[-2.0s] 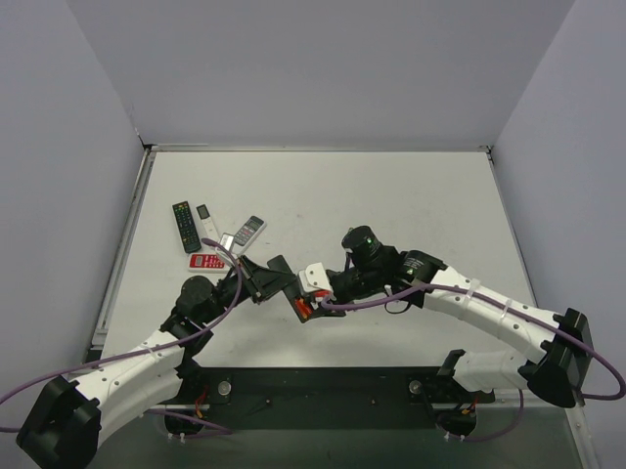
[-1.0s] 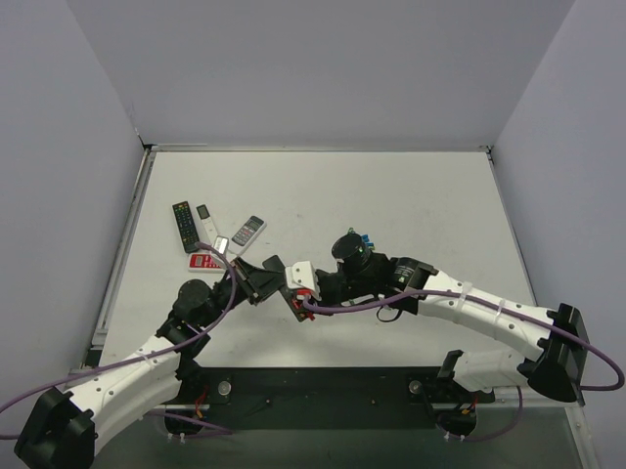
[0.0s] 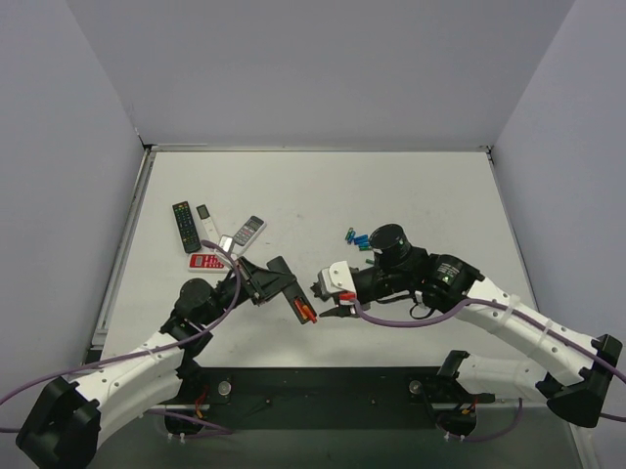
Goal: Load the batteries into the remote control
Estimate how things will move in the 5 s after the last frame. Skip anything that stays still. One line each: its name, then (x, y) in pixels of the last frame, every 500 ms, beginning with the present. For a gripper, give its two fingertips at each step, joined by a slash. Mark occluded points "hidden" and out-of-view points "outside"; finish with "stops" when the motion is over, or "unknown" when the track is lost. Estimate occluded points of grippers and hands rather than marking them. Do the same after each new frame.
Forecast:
green battery: (373, 262) hidden hidden hidden hidden hidden hidden (352, 303) (352, 303) hidden hidden
robot's right gripper: (319, 313)/(314, 297) (317, 324)/(311, 310) (312, 323)/(307, 310) (311, 315)/(307, 300) (316, 316)/(311, 298) (311, 317)/(305, 301) (308, 321)/(303, 308) (307, 318)/(303, 307) (302, 317)/(298, 307) (301, 320)/(294, 305) (309, 319)/(303, 303)

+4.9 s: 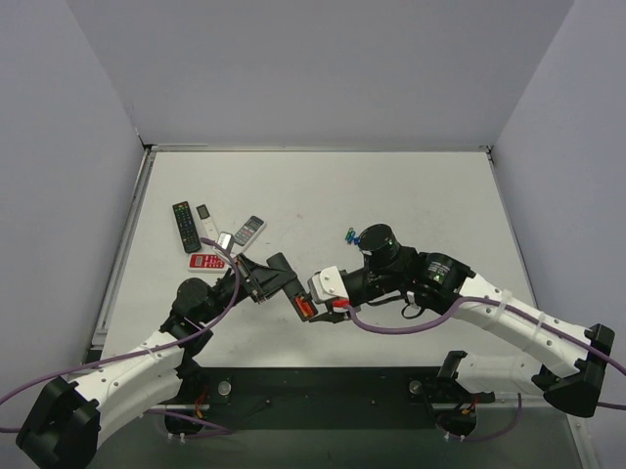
robot's right gripper: (308, 318)/(302, 302) (307, 316)/(302, 303) (307, 315)/(303, 302) (309, 317)/(303, 299) (309, 314)/(305, 302) (308, 314)/(305, 305) (301, 316)/(299, 311) (295, 307)/(293, 302) (302, 314)/(298, 300) (318, 315)/(313, 304) (309, 320)/(305, 311)

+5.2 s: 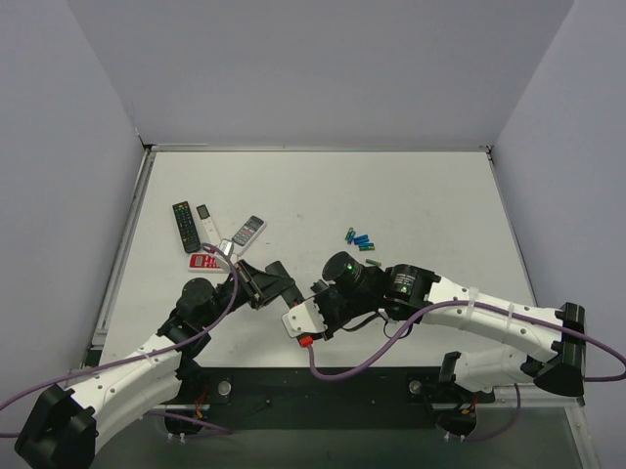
black remote with open battery compartment: (290, 294) (289, 294) (287, 294) (281, 296) (273, 300) (271, 302) (272, 303) (276, 304) (282, 297) (282, 295) (281, 292)
red-orange battery: (303, 313) (306, 317) (321, 341) (337, 347) (351, 343) (359, 338) (360, 337) (353, 325) (317, 297) (305, 297) (300, 298)
red-orange battery: (299, 314) (299, 314) (297, 314) (292, 314) (285, 316) (283, 319) (283, 319) (287, 319) (294, 313) (295, 311) (293, 308)
green battery: (373, 262) (373, 262) (373, 262) hidden hidden hidden hidden hidden (352, 303) (358, 290) (366, 275)
robot's left gripper: (292, 281)/(293, 279) (292, 282)/(293, 280) (291, 281)/(291, 279) (287, 282)/(289, 281) (272, 289)/(274, 287) (270, 291)/(272, 289) (271, 292)/(273, 291) (274, 293)/(276, 291) (282, 286)/(282, 284) (283, 279)/(283, 277) (283, 278)/(283, 276)
robot's right gripper: (309, 320)/(305, 311) (306, 318)/(303, 313) (297, 317)/(295, 314) (297, 311)/(295, 299) (330, 323)/(336, 315) (348, 334)/(355, 329) (357, 336)/(362, 333) (349, 324)/(352, 322) (308, 288)/(310, 285) (292, 297)/(293, 293) (289, 300)/(289, 296)

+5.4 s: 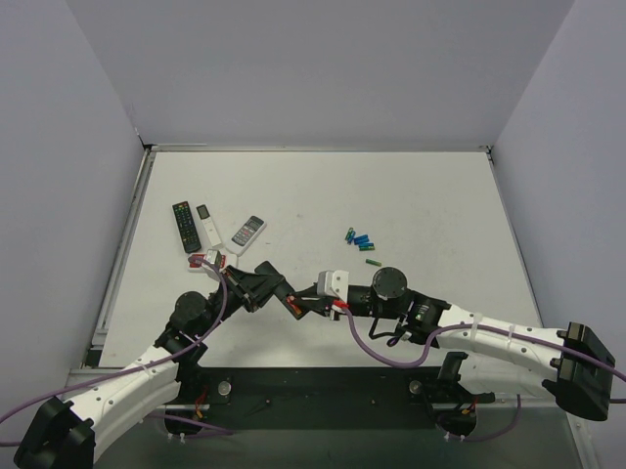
robot's right gripper: (291, 299)/(291, 295) (294, 304)/(295, 299) (297, 309)/(297, 303) (303, 313)/(303, 307) (300, 313)/(299, 307) (299, 316)/(299, 309) (300, 321)/(299, 309) (303, 329)/(303, 305) (314, 316)/(312, 301) (309, 313)/(307, 304) (306, 314)/(305, 308)

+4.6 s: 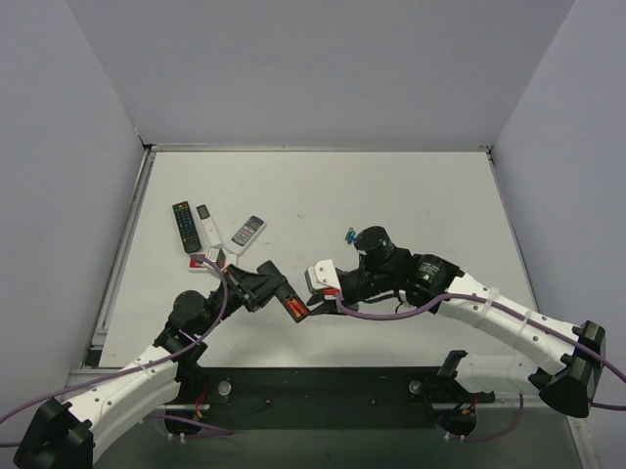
robot's right gripper: (309, 312)/(307, 304) (306, 314)/(304, 309) (305, 315)/(304, 309) (309, 313)/(306, 304) (305, 312)/(302, 303) (304, 317)/(301, 310) (302, 318)/(298, 311) (302, 317)/(298, 310) (301, 316)/(298, 309) (300, 315)/(298, 310) (290, 304)/(289, 301)

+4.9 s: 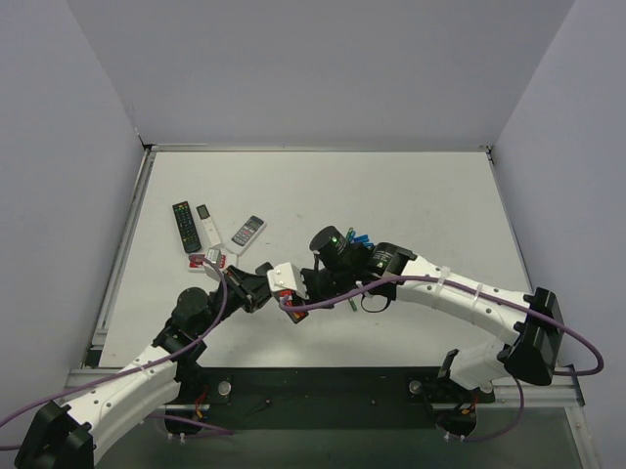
black remote with open battery compartment: (282, 292) (281, 292) (276, 289) (260, 294) (255, 300) stops
red-orange battery: (296, 308) (296, 307) (292, 303) (277, 307) (272, 312) stops
red-orange battery: (292, 310) (292, 309) (289, 305) (274, 309) (269, 313) stops
black battery cover: hidden hidden hidden (322, 290) (322, 290) (319, 294) (309, 287) (310, 287) (322, 285) stops
robot's left gripper: (283, 280)/(283, 278) (282, 280)/(282, 278) (276, 276)/(276, 275) (256, 283)/(258, 281) (252, 290)/(255, 288) (255, 292)/(258, 290) stops
robot's right gripper: (294, 309)/(293, 306) (289, 301)/(289, 296) (301, 292)/(314, 269) (320, 298)/(334, 286) (315, 296)/(321, 290) (312, 297)/(314, 296) (304, 289)/(305, 288) (309, 282)/(310, 282) (319, 276)/(325, 277) (324, 289)/(336, 290) (322, 287)/(331, 288)

